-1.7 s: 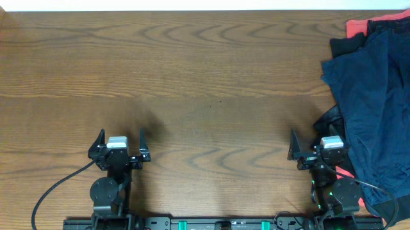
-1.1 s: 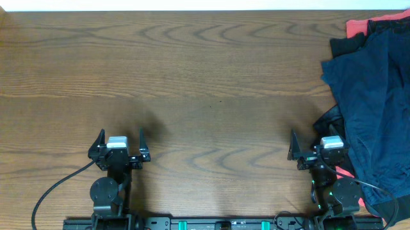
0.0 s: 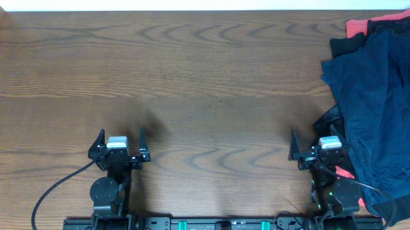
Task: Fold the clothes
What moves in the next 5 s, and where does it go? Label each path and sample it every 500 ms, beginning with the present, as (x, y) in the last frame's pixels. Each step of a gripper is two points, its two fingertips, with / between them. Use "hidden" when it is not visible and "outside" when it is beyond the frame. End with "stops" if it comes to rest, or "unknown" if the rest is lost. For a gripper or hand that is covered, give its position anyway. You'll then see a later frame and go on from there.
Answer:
robot's left gripper: (105, 130)/(140, 130) (105, 131)/(140, 130) (114, 133)/(145, 130) (115, 133)/(146, 124) (116, 127)/(147, 117) stops
robot's right gripper: (293, 131)/(329, 126) (292, 131)/(327, 126) (297, 131)/(332, 130) (304, 98)/(339, 97) (313, 53)/(341, 55) (316, 63)/(336, 68) (321, 70)/(338, 75) (330, 71)/(330, 71) (326, 58)/(336, 61) (321, 66)/(334, 70) (330, 68)/(330, 68)

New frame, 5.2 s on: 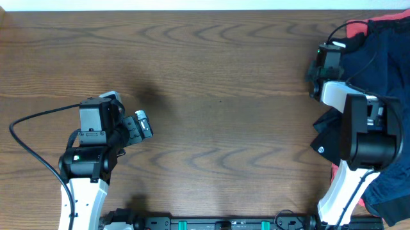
navy blue shorts: (378, 105) (355, 104) (309, 100) (284, 98) (284, 98) (284, 98) (254, 93) (223, 89) (190, 83) (183, 82) (177, 84)
robot's left gripper: (116, 128)/(147, 118) (116, 127)/(147, 118) (116, 127)/(147, 118) (117, 127)/(148, 118) (144, 108)/(170, 100) (191, 113)/(214, 104) (230, 126)/(250, 116) (211, 117)/(211, 117) (120, 91)/(133, 69) (130, 150)/(149, 127) (130, 134)/(134, 129)
robot's right gripper: (326, 65)/(326, 65) (273, 56)/(273, 56) (178, 89)/(178, 89) (205, 47)/(237, 39) (280, 77)/(314, 77) (306, 73)/(341, 80) (308, 73)/(343, 81) (314, 76)/(349, 85) stops

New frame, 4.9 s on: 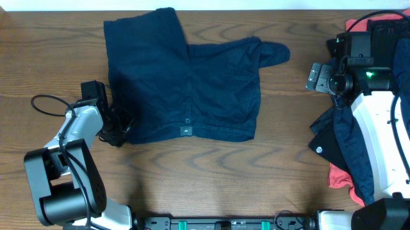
navy blue shorts: (183, 82) (150, 89) (125, 95) (125, 95) (125, 95) (126, 94) (156, 89) (192, 90) (204, 93) (199, 85) (190, 88)
robot's left gripper: (127, 139)/(138, 123) (87, 114)/(87, 114) (89, 124)/(106, 99) (135, 151)/(157, 134) (143, 170)/(165, 154) (143, 171)/(165, 155) (143, 171)/(165, 154) (150, 170)/(171, 153) (171, 140)/(176, 137) (137, 114)/(137, 114) (121, 142)/(141, 121)
robot's right gripper: (316, 78)/(351, 86) (311, 78)/(346, 85) (277, 82)/(305, 86) (231, 103)/(252, 109) (219, 108)/(240, 119) (224, 94)/(225, 95) (254, 54)/(254, 54) (302, 87)/(302, 87) (308, 87)/(308, 87) (306, 90)/(306, 90) (290, 87)/(290, 87)

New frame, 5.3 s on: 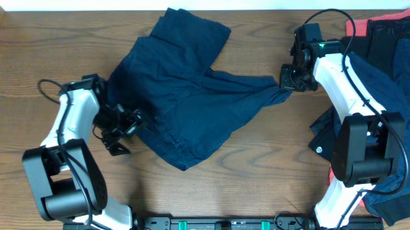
navy blue shorts: (186, 90) (186, 90) (187, 93) (185, 108) (185, 120) (187, 121) (192, 120) (197, 121) stops
robot's left gripper: (130, 151)/(151, 131) (170, 150)/(190, 139) (191, 150)/(192, 150) (169, 173)/(170, 173) (151, 181)/(152, 181) (150, 180)/(150, 180) stops
robot's right gripper: (289, 87)/(289, 87) (289, 87)/(289, 87) (291, 87)/(291, 87) (288, 81)/(291, 81) (280, 79)/(292, 79) (266, 99)/(277, 98) (266, 112)/(266, 112) (288, 102)/(295, 104) (271, 73)/(284, 75) (242, 77)/(253, 77) (236, 77)/(246, 79)

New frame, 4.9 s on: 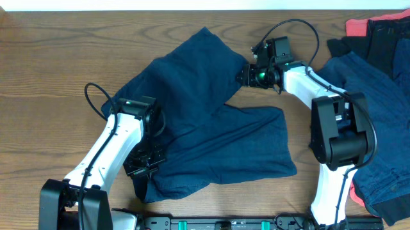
navy blue shorts: (197, 122) (198, 120) (221, 103) (219, 105) (217, 105) stops
robot's left gripper: (149, 178)/(150, 178) (151, 173)/(152, 173) (158, 141)/(159, 141) (135, 147)/(158, 139) (134, 159)/(160, 143) (141, 170)/(155, 153) (149, 167)/(150, 166) (149, 164)/(150, 163) stops
robot's right gripper: (236, 77)/(247, 79) (244, 76)/(244, 76) (285, 60)/(285, 61) (300, 69)/(314, 74) (310, 102)/(325, 108) (313, 108)/(328, 116) (312, 112)/(327, 120) (277, 146)/(294, 154) (246, 173)/(262, 184) (261, 169)/(274, 191) (272, 178)/(280, 199)

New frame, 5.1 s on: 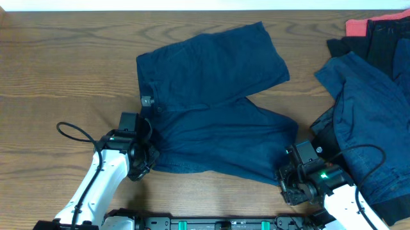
navy blue shorts: (215, 107) (213, 109) (213, 109) (211, 111) (208, 104) (206, 90) (207, 82) (203, 81) (200, 78) stops
robot's left gripper: (150, 164)/(150, 163) (149, 168)/(150, 168) (149, 169)/(149, 168) (149, 171)/(149, 171) (144, 177)/(145, 177) (143, 138)/(144, 137) (138, 99)/(139, 99) (133, 83)/(134, 83) (131, 87)/(138, 77) (125, 92)/(145, 73) (136, 96)/(157, 80)
robot's right gripper: (277, 179)/(282, 193) (288, 173)/(291, 182) (283, 176)/(287, 188) (281, 180)/(281, 180) (289, 137)/(289, 137) (291, 76)/(291, 76) (274, 25)/(274, 25) (264, 29)/(264, 29) (255, 24)/(262, 25) (253, 42)/(281, 44) (258, 70)/(278, 71)

